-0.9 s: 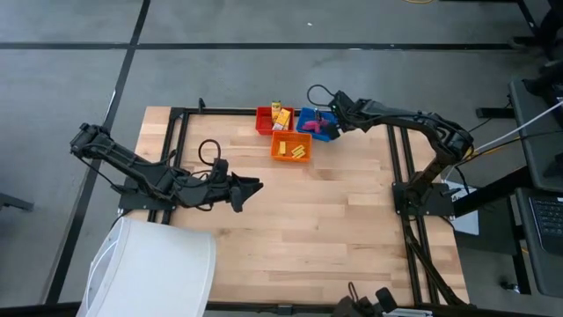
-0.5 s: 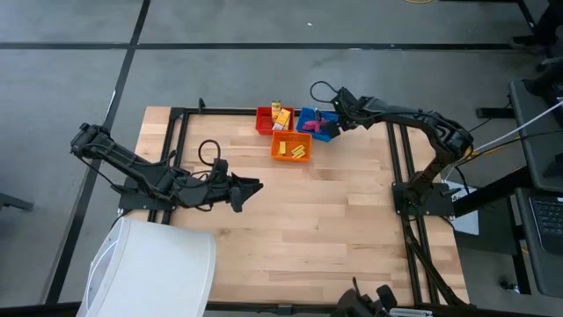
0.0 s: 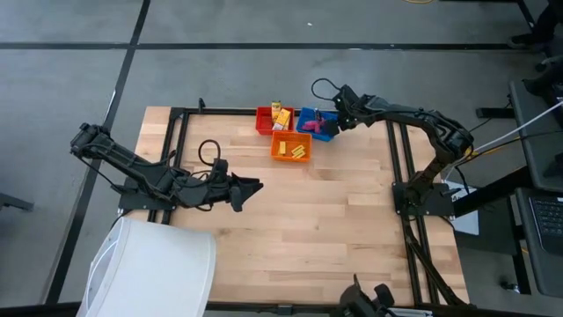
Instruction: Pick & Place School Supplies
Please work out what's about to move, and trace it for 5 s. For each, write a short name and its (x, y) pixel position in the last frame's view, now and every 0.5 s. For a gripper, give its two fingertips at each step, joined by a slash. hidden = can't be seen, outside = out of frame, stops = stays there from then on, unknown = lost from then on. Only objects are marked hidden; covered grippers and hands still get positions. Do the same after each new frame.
robot's left gripper: (260, 181)/(263, 185) (260, 182)/(263, 186) (260, 183)/(263, 186) (259, 185)/(262, 189) (258, 184)/(261, 187) (258, 183)/(261, 188) (231, 165)/(234, 172) (231, 160)/(231, 165) (220, 165)/(220, 170) (225, 175)/(224, 179) (225, 177)/(224, 180)
robot's right gripper: (342, 124)/(342, 123) (336, 127)/(336, 127) (333, 123)/(333, 123) (337, 128)/(337, 128) (331, 131)/(331, 131) (338, 122)/(338, 122) (352, 119)/(353, 119) (377, 129)/(378, 129) (369, 135)/(370, 134) (358, 160)/(358, 159) (364, 173)/(364, 172)

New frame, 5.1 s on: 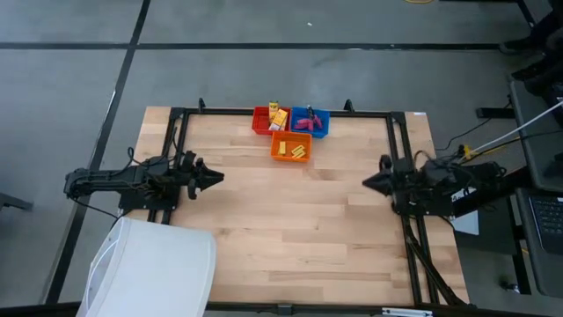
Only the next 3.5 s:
robot's right gripper: (363, 182)/(363, 181) (358, 200)/(357, 199) (354, 183)/(354, 183) stops

